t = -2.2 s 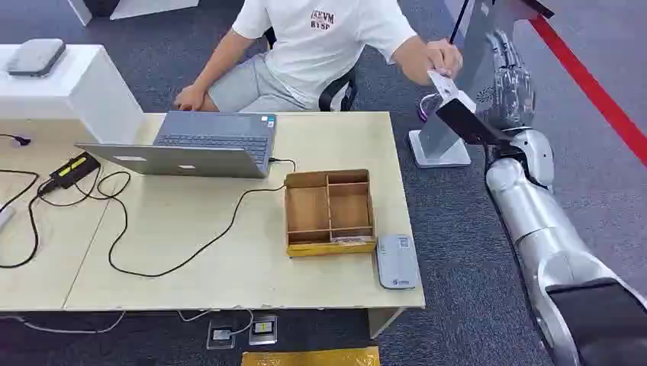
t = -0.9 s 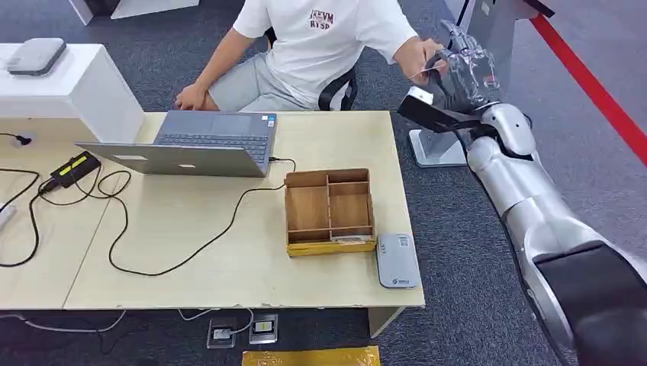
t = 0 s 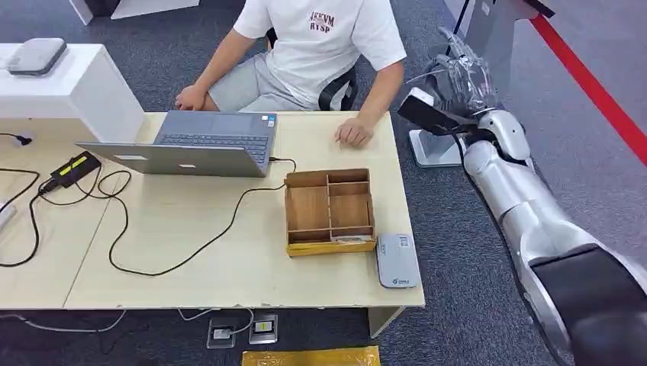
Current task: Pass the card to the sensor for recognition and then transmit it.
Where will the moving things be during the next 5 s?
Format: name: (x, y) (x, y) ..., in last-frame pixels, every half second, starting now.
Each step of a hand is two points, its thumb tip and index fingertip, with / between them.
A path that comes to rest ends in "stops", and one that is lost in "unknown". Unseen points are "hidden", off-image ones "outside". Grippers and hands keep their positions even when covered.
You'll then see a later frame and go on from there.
white ID card: (425, 77) (437, 107) (450, 137) (447, 163) (445, 177) (439, 193) (431, 208) (427, 209) (423, 210) (420, 211) (414, 217)
robot hand: (430, 78)/(427, 70) (443, 108)/(439, 100) (455, 139)/(451, 130) (451, 164)/(447, 157) (450, 179)/(445, 172) (443, 195)/(439, 187) (435, 210)/(431, 202) (431, 211)/(427, 203) (427, 212)/(423, 204) (424, 213)/(419, 205) (418, 219)/(413, 210)

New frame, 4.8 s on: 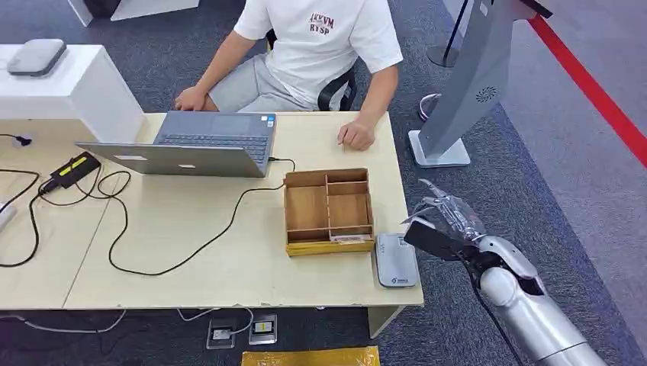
white ID card: (416, 215) (412, 218) (409, 230) (409, 230) (408, 239) (409, 239) (416, 227) (443, 157) (438, 101) (414, 98) (386, 106)
robot hand: (420, 217)/(414, 209) (417, 220)/(411, 212) (412, 232)/(407, 224) (412, 232)/(407, 224) (412, 241)/(407, 235) (413, 241)/(408, 235) (420, 229)/(415, 222) (448, 159)/(445, 152) (440, 103)/(436, 95) (415, 99)/(411, 89) (388, 107)/(385, 94)
human hand on the right: (340, 140)/(344, 145) (340, 140)/(344, 145) (340, 140)/(344, 145) (340, 140)/(344, 145) (340, 140)/(344, 145) (339, 140)/(344, 145) (340, 138)/(345, 144) (346, 130)/(350, 139) (403, 104)/(386, 117) (400, 101)/(383, 112) (380, 104)/(369, 113)

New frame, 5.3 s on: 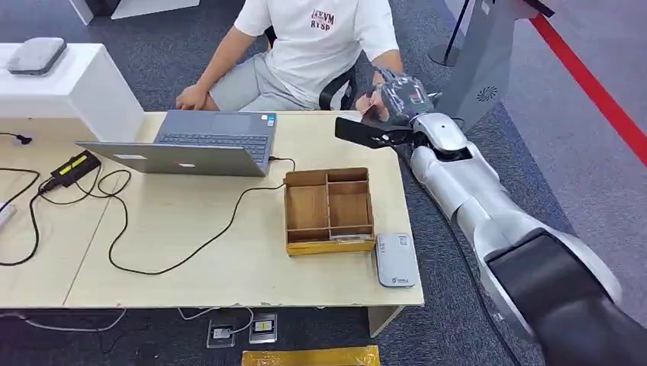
white ID card: (370, 111) (341, 134) (329, 149) stops
robot hand: (372, 112)/(369, 97) (356, 111)/(371, 64) (359, 94)/(377, 32) (371, 120)/(387, 68) (373, 158)/(384, 104) (374, 196)/(382, 141) (376, 235)/(379, 177) (367, 243)/(370, 182) (357, 251)/(360, 187) (344, 254)/(345, 189) (330, 250)/(327, 187)
human hand on the right: (368, 106)/(361, 113) (340, 129)/(343, 138) (326, 140)/(332, 151) (322, 153)/(328, 162) stops

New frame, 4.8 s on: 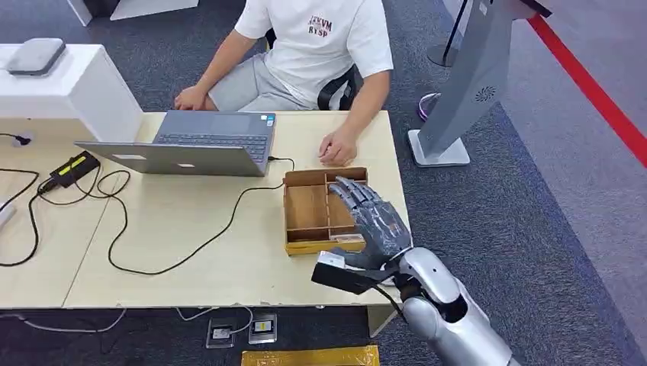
robot hand: (333, 251)/(330, 187) (325, 250)/(323, 186) (326, 251)/(325, 189) (332, 253)/(332, 193) (338, 254)/(339, 195) (345, 254)/(349, 196) (350, 254)/(355, 198) stops

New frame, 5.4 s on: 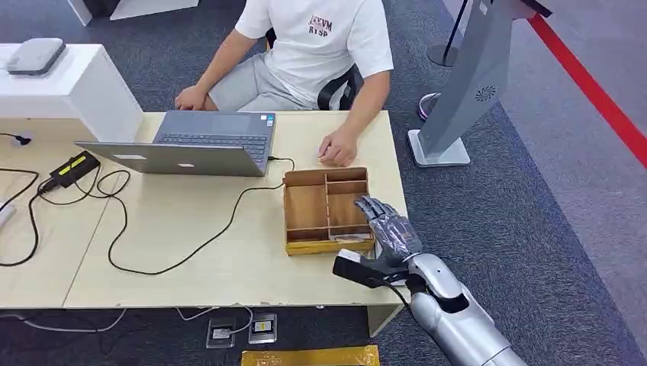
beige printed card: (351, 240) (351, 240) (351, 240) (351, 240) (351, 241) (352, 241) (351, 224) (363, 162) (360, 93) (350, 75) (351, 94)
robot hand: (351, 255)/(355, 202) (350, 255)/(354, 202) (350, 255)/(353, 202) (345, 253)/(348, 200) (346, 251)/(345, 218) (347, 250)/(343, 236) (353, 231)/(349, 214) (376, 148)/(368, 143) (372, 80)/(363, 74) (362, 70)/(355, 61) (361, 92)/(355, 79)
human hand on the right: (320, 154)/(325, 161) (320, 154)/(325, 161) (320, 154)/(325, 161) (320, 154)/(325, 161) (320, 154)/(325, 161) (320, 154)/(325, 161) (319, 154)/(323, 161) (341, 120)/(344, 136) (342, 117)/(350, 150) (347, 89)/(335, 112) (350, 97)/(337, 119)

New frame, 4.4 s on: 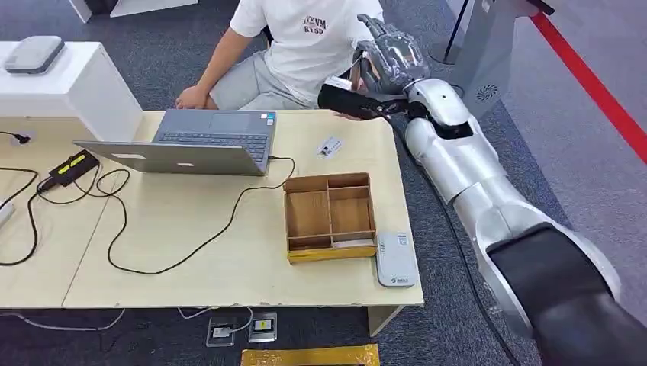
beige printed card: (350, 71) (352, 92) (350, 100) (337, 146) (357, 130) (355, 200) (354, 235) (352, 241) stops
robot hand: (362, 65)/(355, 56) (362, 91)/(355, 82) (358, 95)/(355, 69) (342, 94)/(357, 40) (458, 84)/(474, 10) outside outside outside outside outside outside
human hand on the right: (346, 87)/(334, 111) (351, 95)/(339, 116) (345, 103)/(332, 130) (338, 151)/(337, 171) (358, 136)/(351, 158) (357, 192)/(359, 206) (356, 227)/(360, 237) (352, 232)/(356, 241) (307, 147)/(308, 157) (276, 89)/(273, 99) (281, 99)/(277, 108)

